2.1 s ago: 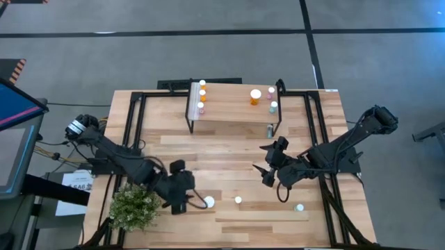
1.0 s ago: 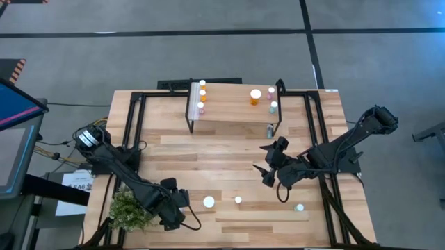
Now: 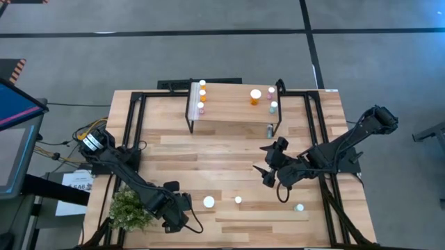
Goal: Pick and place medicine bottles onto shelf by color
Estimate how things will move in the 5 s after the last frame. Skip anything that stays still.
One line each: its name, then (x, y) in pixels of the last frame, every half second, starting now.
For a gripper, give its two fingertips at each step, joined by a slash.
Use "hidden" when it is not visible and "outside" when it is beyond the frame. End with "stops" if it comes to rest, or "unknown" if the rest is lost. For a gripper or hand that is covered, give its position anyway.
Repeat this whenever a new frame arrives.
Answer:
robot's left gripper: (179, 205)/(180, 212) (184, 201)/(184, 206) (200, 161)/(200, 167) (208, 106)/(209, 111) (212, 90)/(212, 95) (212, 88)/(212, 92) (215, 90)/(216, 94) (213, 92)/(214, 96) (212, 92)/(214, 97) (212, 86)/(214, 93) (211, 77)/(214, 87)

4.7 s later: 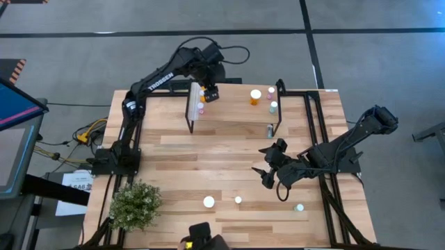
robot's left gripper: (212, 84)/(215, 93) (212, 69)/(215, 79) (225, 89)/(226, 96) (218, 107)/(218, 114) (210, 134)/(210, 141) (209, 129)/(211, 136) stops
robot's right gripper: (252, 167)/(259, 150) (255, 164)/(263, 149) (259, 158)/(271, 146) (263, 150)/(277, 141) (259, 153)/(272, 146) (255, 144)/(268, 138) (256, 138)/(270, 133) (259, 138)/(273, 132) (261, 134)/(275, 129) (261, 135)/(274, 131) (265, 136)/(275, 133)

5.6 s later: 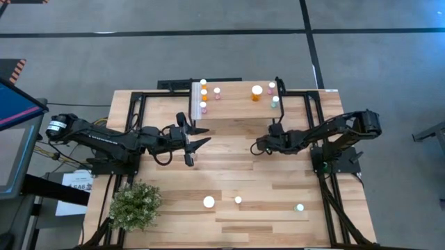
small gray medicine bottle: hidden (268, 131) (259, 152) (248, 159) (247, 158) (246, 157) (246, 159) (244, 162) stops
robot's left gripper: (209, 131)/(211, 137) (210, 131)/(211, 138) (210, 132)/(211, 139) (212, 136)/(213, 143) (230, 143)/(231, 151) (242, 149)/(241, 162) (243, 152)/(242, 162) (243, 155)/(241, 164) stops
robot's right gripper: (265, 135)/(271, 133) (265, 137)/(269, 136) (259, 157)/(262, 155) (251, 165)/(252, 162) (249, 161)/(250, 157) (250, 164)/(250, 160) (250, 164)/(250, 160) (248, 168)/(248, 163) (246, 168)/(246, 163) (246, 168)/(246, 162) (250, 168)/(250, 159)

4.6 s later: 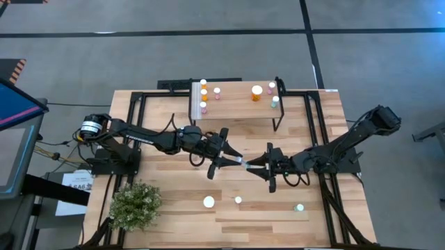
small gray medicine bottle: (243, 163) (244, 163) (228, 126) (225, 104) hidden hidden hidden (218, 103) stops
robot's left gripper: (242, 159)/(241, 164) (242, 157)/(241, 162) (232, 121)/(234, 126) (225, 101)/(227, 106) (219, 96)/(221, 100) (218, 97)/(220, 101) (218, 95)/(222, 102) (225, 104)/(226, 113) (214, 169)/(212, 177) (212, 187)/(209, 198) (211, 192)/(207, 208)
robot's right gripper: (246, 169)/(246, 162) (252, 169)/(252, 160) (258, 169)/(258, 159) (258, 169)/(258, 159) (258, 169)/(258, 159) (258, 169)/(258, 159) (258, 169)/(258, 159) (258, 169)/(258, 159) (267, 174)/(265, 164) stops

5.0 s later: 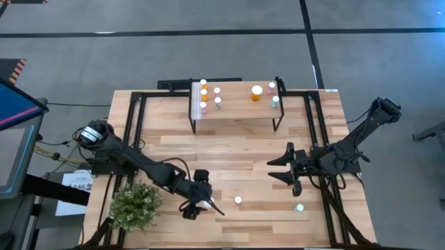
large orange medicine bottle: (209, 201) (209, 201) (211, 194) (220, 158) (230, 123) (235, 103) (236, 94) stops
robot's left gripper: (211, 192)/(207, 208) (211, 195)/(208, 211) (212, 196)/(210, 207) (217, 186)/(215, 196) (236, 129)/(236, 140) (233, 84)/(235, 94) (240, 81)/(242, 90) (235, 85)/(237, 92) stops

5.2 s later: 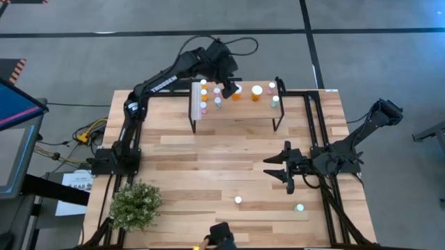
robot's left gripper: (233, 78)/(237, 89) (234, 98)/(233, 111) (229, 142)/(227, 153) (235, 171)/(233, 182) (239, 163)/(237, 176) (235, 159)/(234, 172) (193, 140)/(193, 153) (172, 138)/(171, 150) (176, 144)/(175, 155) (176, 144)/(178, 153) (171, 133)/(176, 139)
robot's right gripper: (264, 171)/(264, 161) (266, 175)/(265, 164) (266, 176)/(266, 166) (265, 175)/(264, 165) (277, 179)/(277, 171) (293, 195)/(294, 187) (299, 201)/(300, 193) (301, 203)/(302, 195) (302, 209)/(304, 199) (301, 213)/(305, 196) (302, 217)/(309, 200)

